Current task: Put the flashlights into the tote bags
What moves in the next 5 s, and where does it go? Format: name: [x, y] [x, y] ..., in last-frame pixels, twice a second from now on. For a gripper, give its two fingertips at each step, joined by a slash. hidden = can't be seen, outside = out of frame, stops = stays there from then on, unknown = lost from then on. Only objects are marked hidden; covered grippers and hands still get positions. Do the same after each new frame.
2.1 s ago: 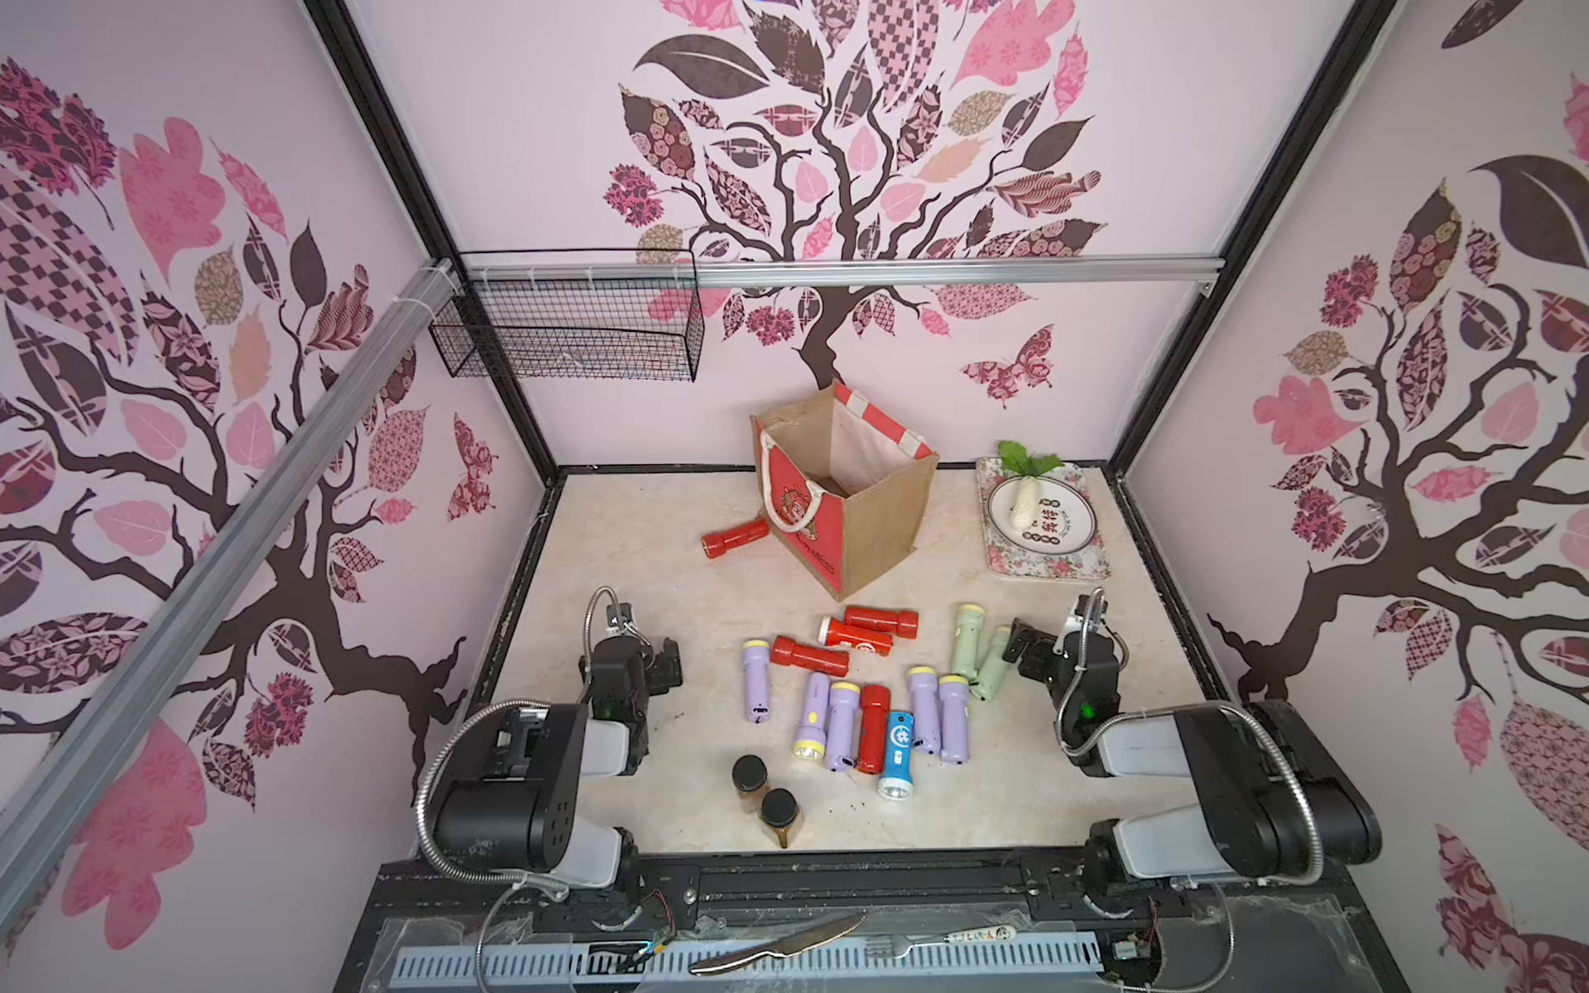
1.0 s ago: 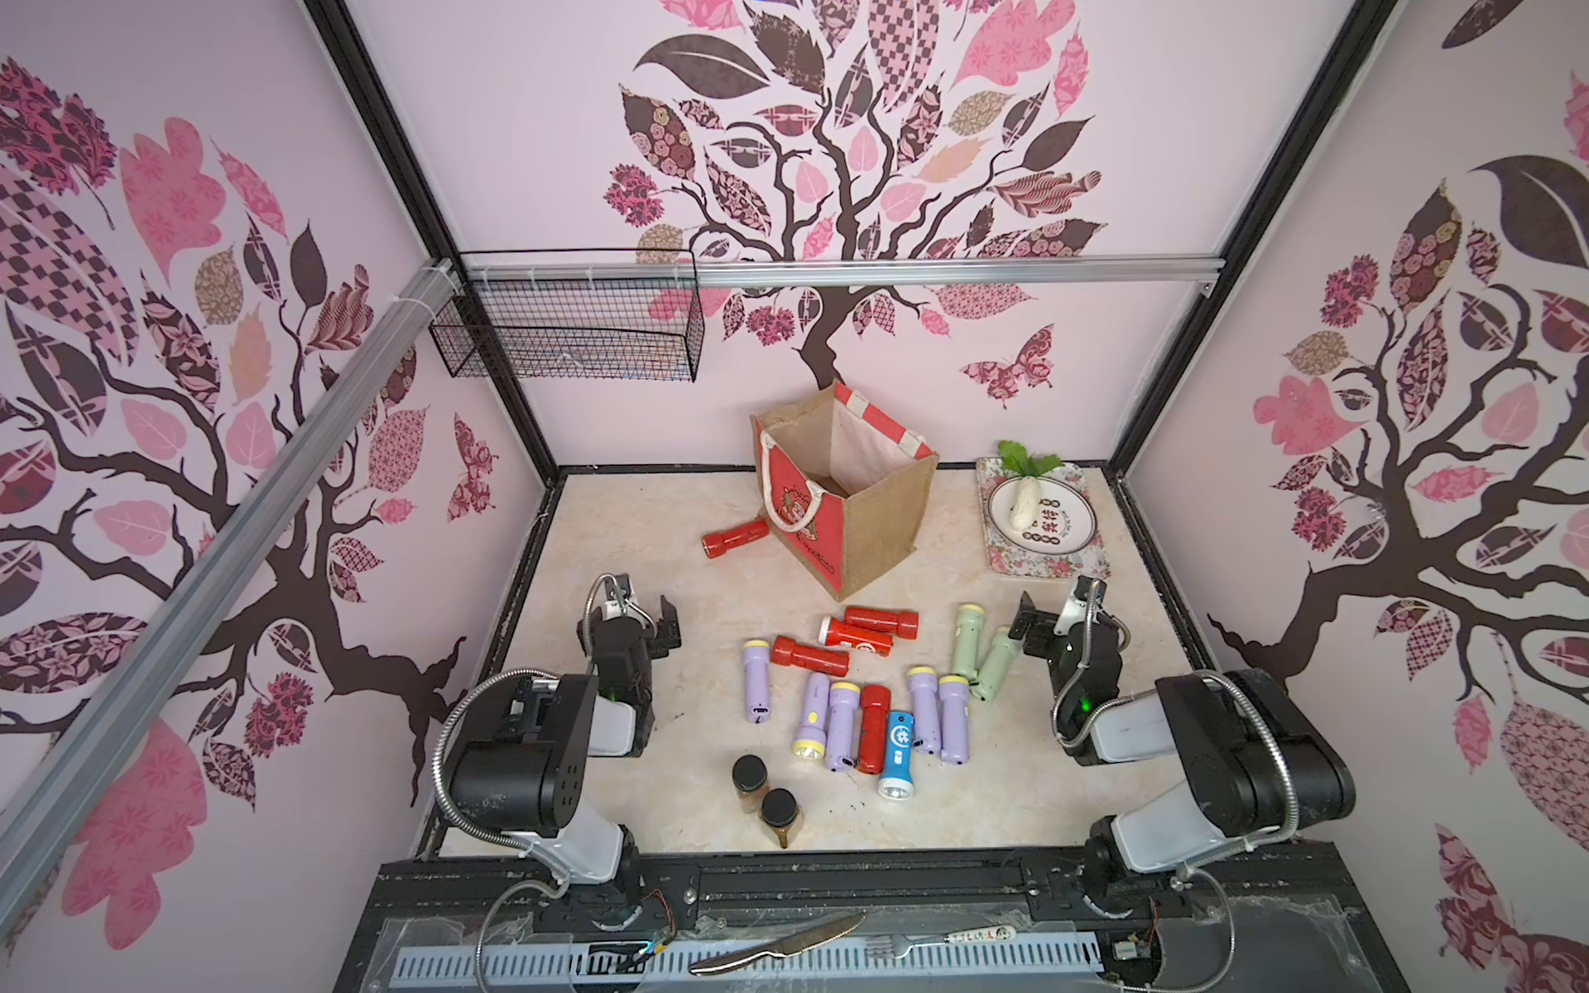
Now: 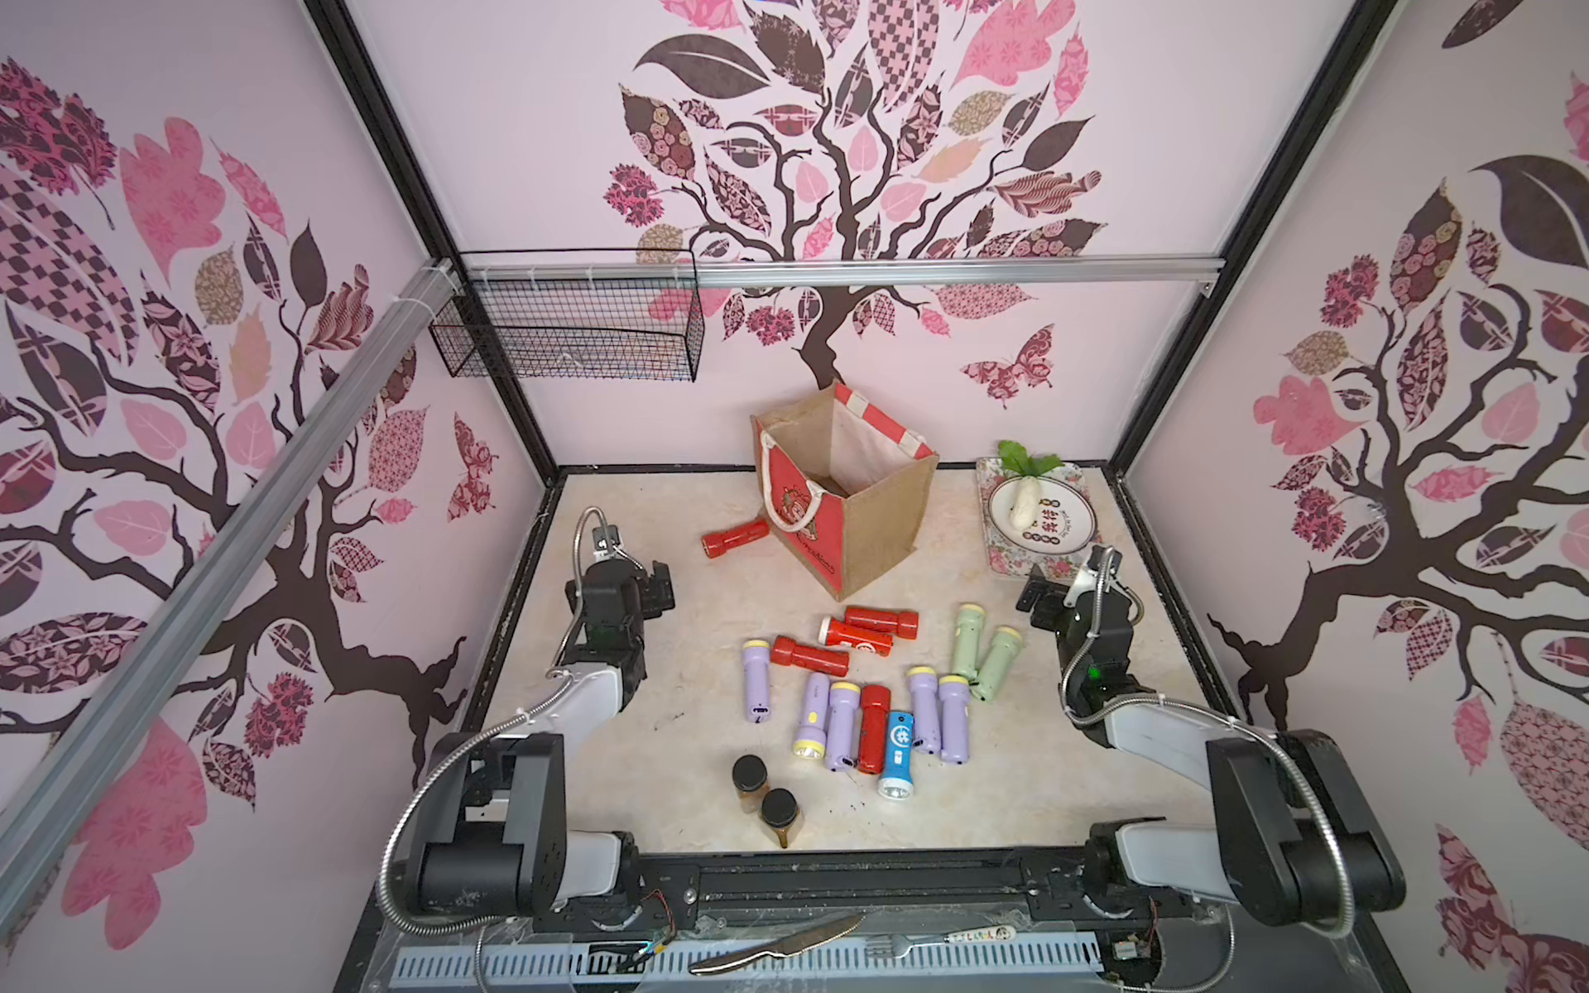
robot's left gripper: [592, 576]/[654, 565] [639, 556]/[696, 540] [678, 528]/[726, 516] [692, 518]/[737, 510] [701, 545]/[740, 535] [716, 561]/[753, 553] [718, 570]/[764, 563] [728, 545]/[765, 541] [749, 549]/[766, 548] [733, 567]/[751, 564] [718, 559]/[738, 553]
robot's right gripper: [1033, 568]/[1095, 583] [1012, 551]/[1072, 575] [968, 580]/[1027, 591] [948, 591]/[1005, 593] [939, 598]/[997, 596] [942, 600]/[1001, 596] [945, 599]/[1004, 594] [944, 597]/[1004, 592] [957, 582]/[1020, 578] [957, 553]/[1021, 551] [953, 545]/[1015, 544]

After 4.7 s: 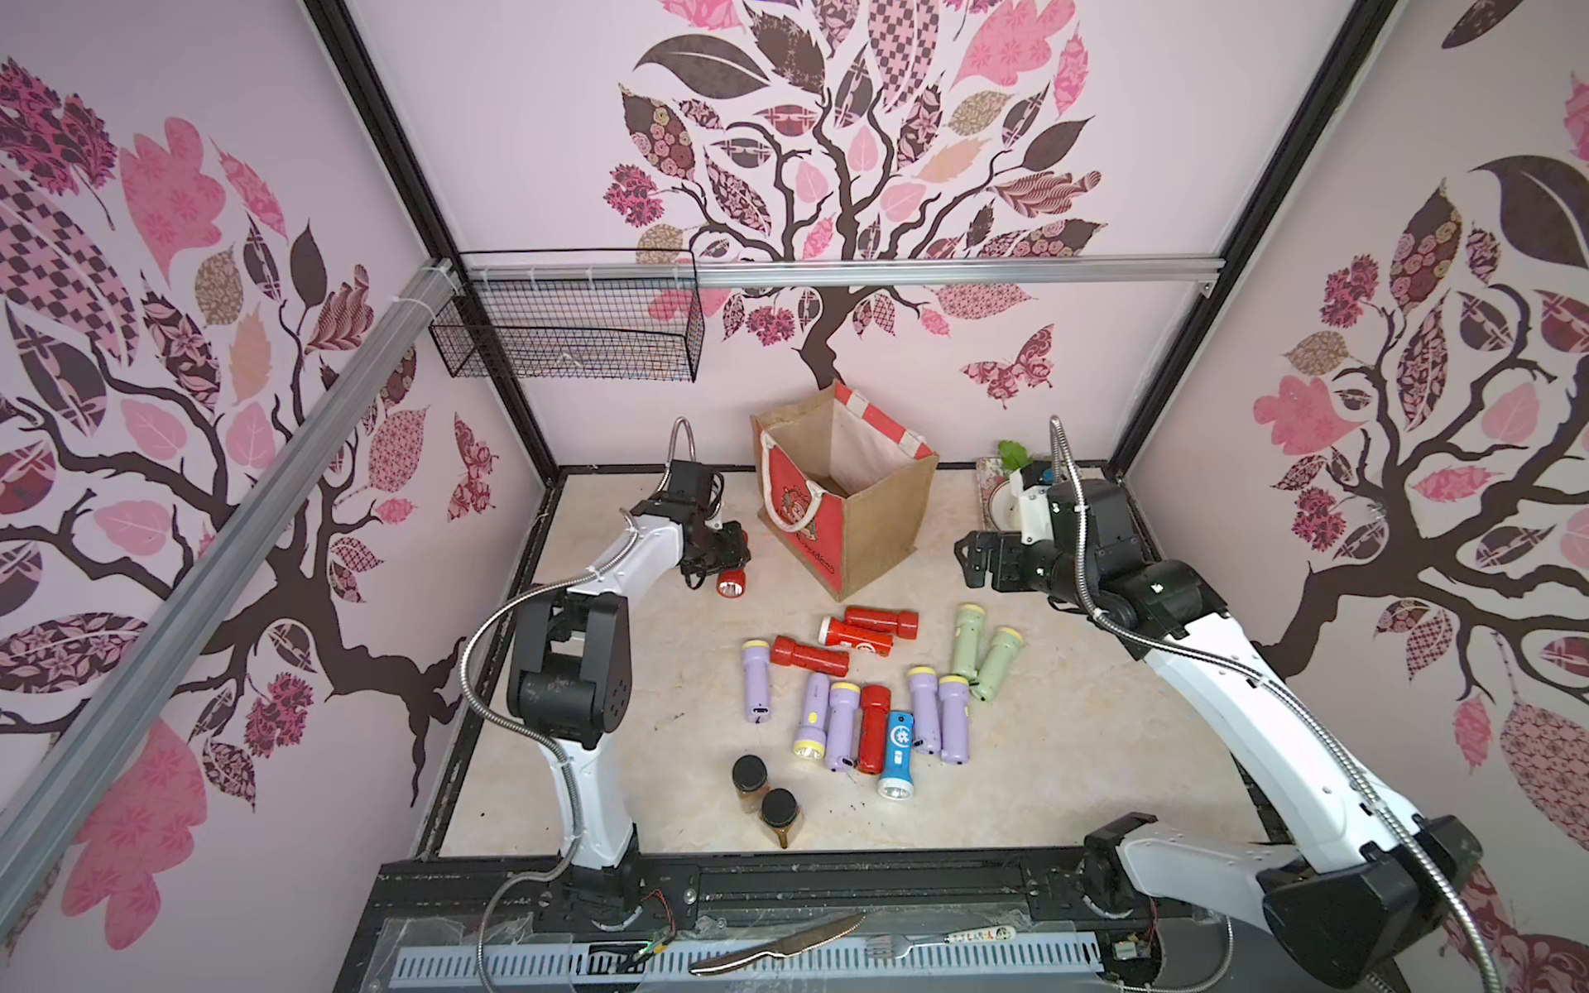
red flashlight with white rim: [730, 561] [723, 542] [771, 480] [830, 434] [839, 433] [827, 447] [815, 471] [807, 488] [809, 492] hidden hidden
robot's left gripper: [727, 561]/[745, 556] [714, 549]/[733, 542] [751, 474]/[770, 464] [831, 416]/[849, 407] [826, 433]/[844, 426] [808, 440]/[827, 434] [789, 464]/[809, 460] [780, 474]/[800, 470] [780, 469]/[806, 465] [771, 437]/[804, 430] [758, 435]/[803, 427]

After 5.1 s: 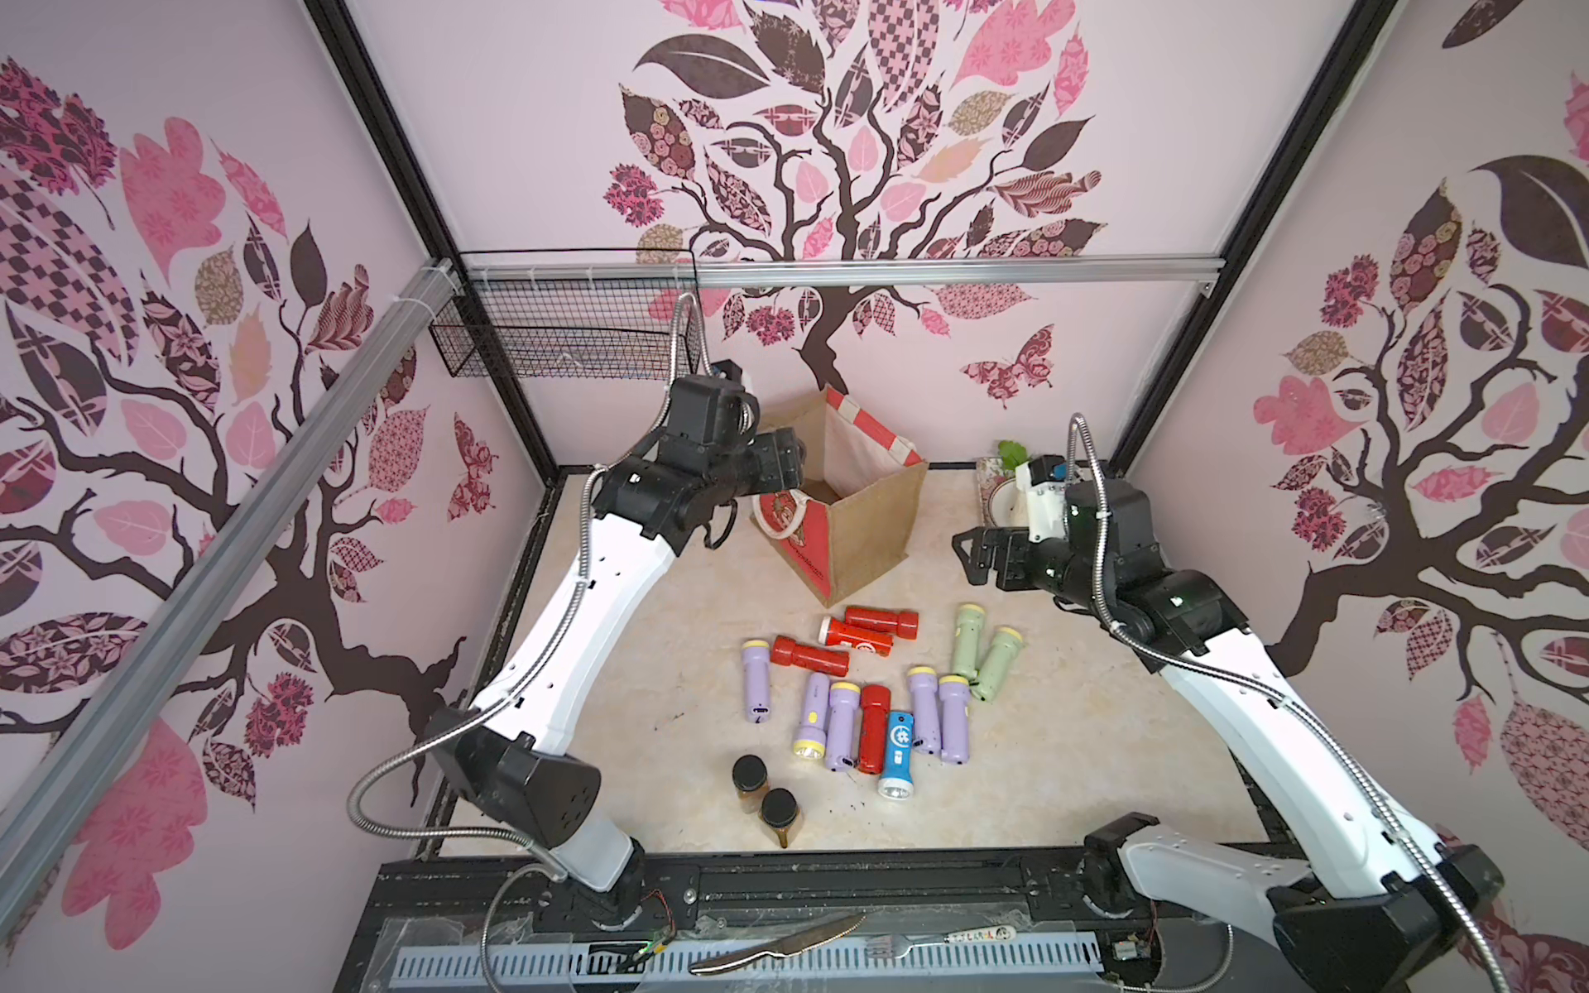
purple flashlight: [755, 678] [755, 678] [755, 678] [755, 678] [742, 678] [742, 678] [730, 663] [733, 585] [757, 513] [799, 463] [824, 448]
robot's left gripper: [748, 454]/[801, 446] [717, 590]/[774, 581] [719, 674]/[765, 662] [729, 692]/[769, 682] [732, 702]/[764, 693] [736, 697]/[757, 691] [718, 684]/[740, 678] [721, 607]/[744, 601] [745, 531]/[768, 525] [797, 471]/[818, 464] [819, 452]/[839, 446]
robot's right gripper: [953, 541]/[1013, 539] [943, 561]/[1001, 560] [932, 593]/[985, 592] [924, 611]/[974, 608] [923, 608]/[972, 605] [924, 607]/[974, 604] [924, 602]/[975, 599] [926, 578]/[978, 575] stops

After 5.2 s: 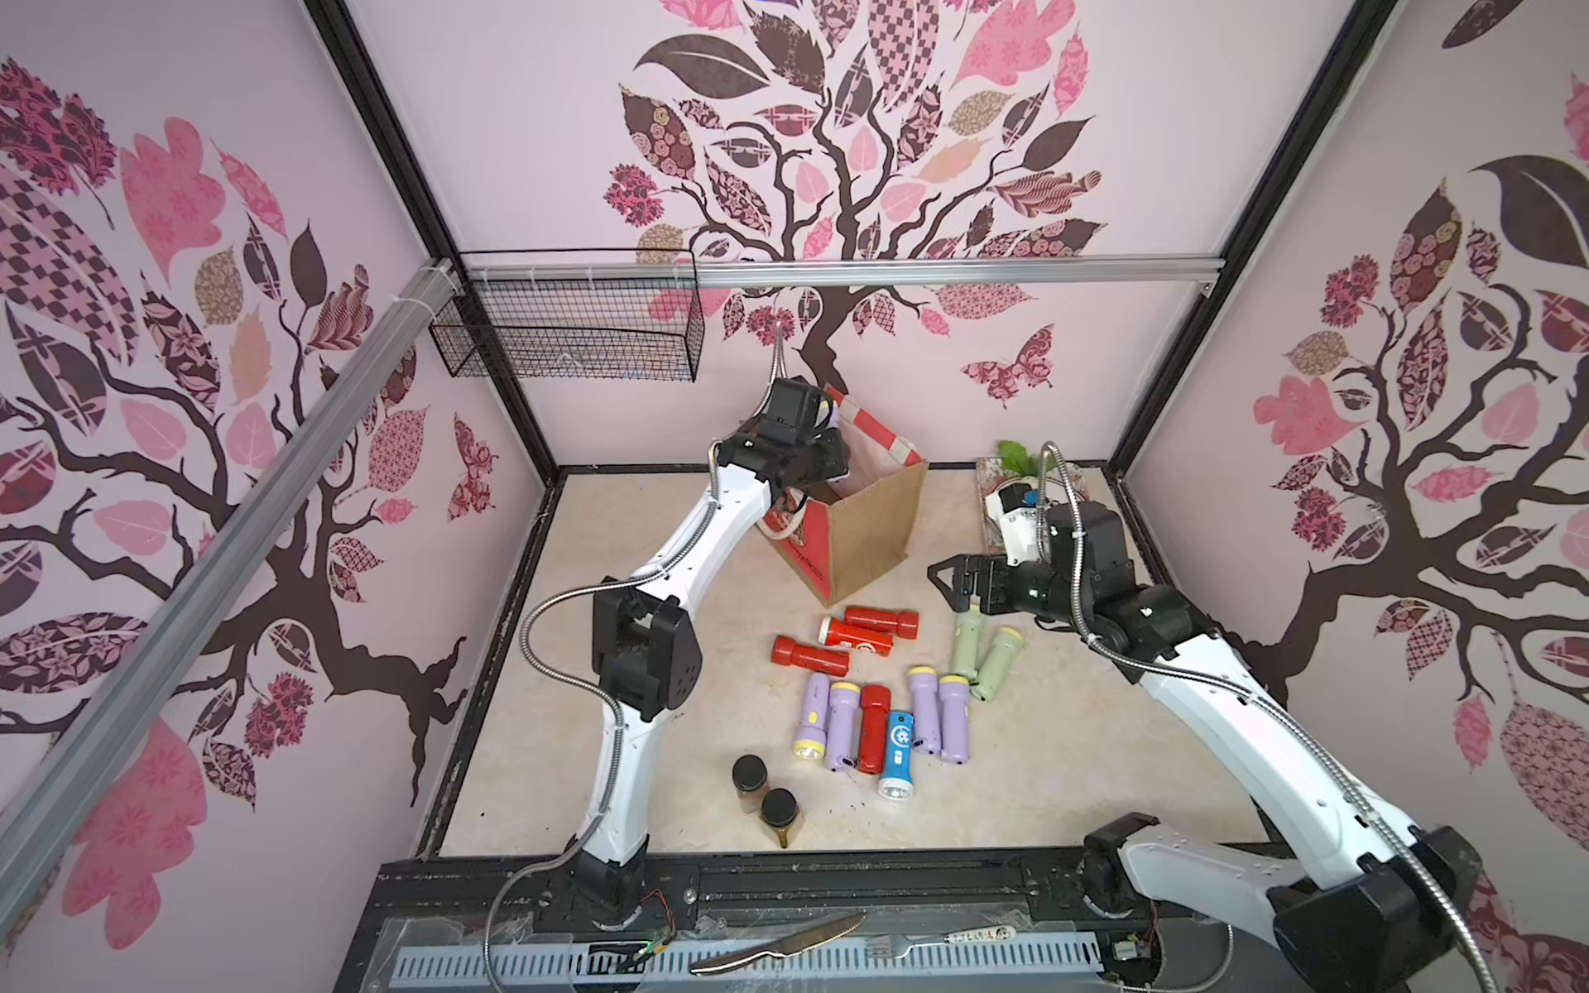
purple flashlight: [829, 449] [827, 468] [826, 481] stops
robot's left gripper: [821, 455]/[841, 450] [816, 468]/[835, 463] [814, 462]/[833, 457] [800, 439]/[845, 429] [794, 402]/[845, 391] [782, 425]/[836, 416] [754, 508]/[805, 501] [746, 584]/[792, 577] [754, 640]/[792, 632] [762, 664]/[799, 655] [757, 701]/[795, 698]
robot's right gripper: [928, 573]/[979, 569] [926, 571]/[978, 566] [927, 570]/[979, 564] [930, 566]/[984, 560] [934, 562]/[989, 557] [934, 563]/[989, 559] [932, 567]/[987, 564] [933, 572]/[988, 571] [933, 592]/[988, 591] [931, 597]/[986, 596] [927, 616]/[980, 617]

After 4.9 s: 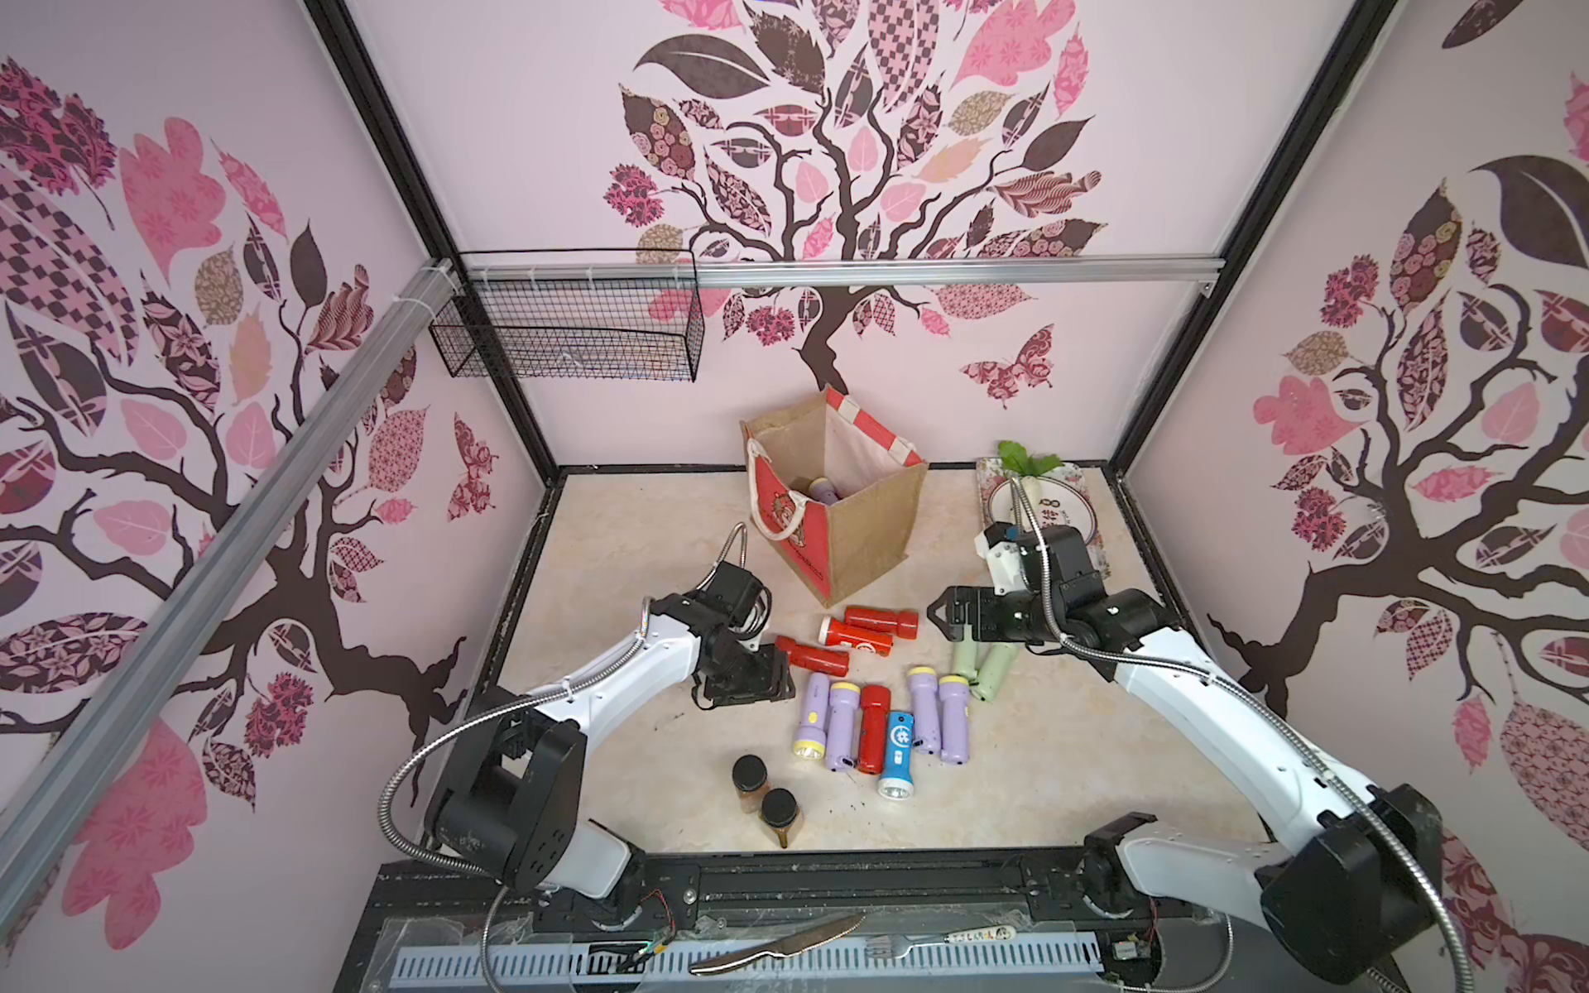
purple flashlight: [812, 715] [812, 715] [822, 715] [829, 715] [827, 715] [817, 704] [797, 678] [799, 612] [816, 520] [826, 446] [821, 428]
green flashlight: [996, 660] [996, 660] [1001, 663] [1025, 678] [1019, 674] [1009, 667] stops
robot's left gripper: [755, 698]/[793, 693] [766, 710]/[804, 709] [779, 712]/[814, 712] [789, 698]/[824, 698] [804, 699]/[841, 701] [808, 705]/[831, 708] [794, 677]/[817, 679] [776, 614]/[800, 615] [806, 516]/[830, 515] [809, 426]/[831, 421] [807, 405]/[825, 397]

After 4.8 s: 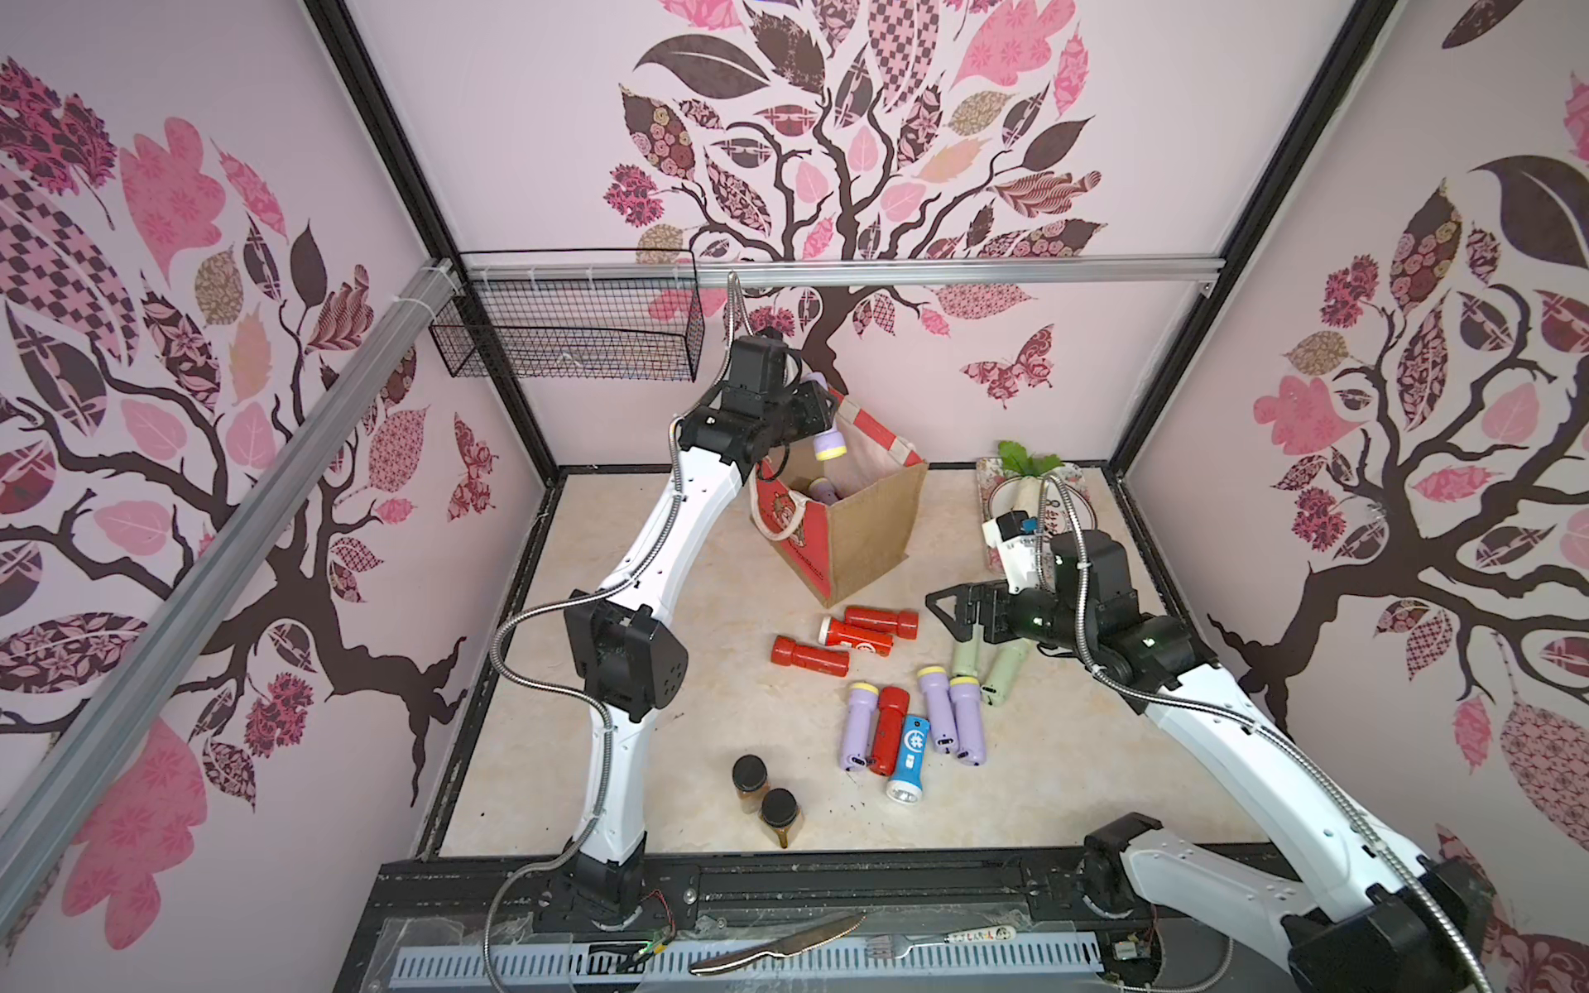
purple flashlight: [822, 422] [820, 437] [817, 445] [821, 469] [824, 478] stops
robot's left gripper: [807, 407]/[827, 399] [806, 423]/[824, 416] [800, 427]/[818, 420] [794, 431]/[819, 423] [789, 390]/[830, 378] [797, 409]/[849, 398] [766, 486]/[826, 479] [736, 558]/[797, 552] [724, 592]/[785, 583] [715, 608]/[775, 598] [713, 613]/[771, 601]
robot's right gripper: [927, 600]/[974, 593] [928, 599]/[974, 592] [927, 591]/[975, 583] [931, 578]/[980, 571] [937, 561]/[992, 559] [943, 563]/[1003, 566] [953, 583]/[1015, 591] [974, 608]/[1034, 626] [987, 628]/[1045, 656] [982, 644]/[1038, 673] [982, 651]/[1037, 680]

